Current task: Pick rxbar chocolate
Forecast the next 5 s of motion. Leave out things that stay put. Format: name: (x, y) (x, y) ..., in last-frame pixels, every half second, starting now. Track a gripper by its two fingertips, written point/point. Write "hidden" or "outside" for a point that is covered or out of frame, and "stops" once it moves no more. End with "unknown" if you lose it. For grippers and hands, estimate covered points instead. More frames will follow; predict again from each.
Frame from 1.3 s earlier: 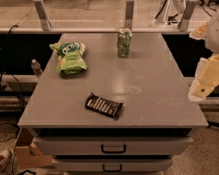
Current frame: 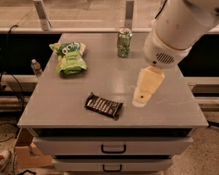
black chocolate RXBAR: (104, 106) (104, 106) (104, 106) (104, 106) (104, 106) (104, 106) (104, 106) (104, 106) (104, 105) (105, 99) (107, 94)
robot gripper: (138, 104)/(150, 47) (127, 111)/(139, 55) (115, 117)/(127, 63) (101, 121)/(113, 71) (92, 122)/(104, 73) (91, 120)/(104, 75) (94, 119)/(106, 76) (97, 115)/(108, 81) (98, 112)/(108, 90) (101, 106)/(107, 91) (104, 100)/(108, 88)

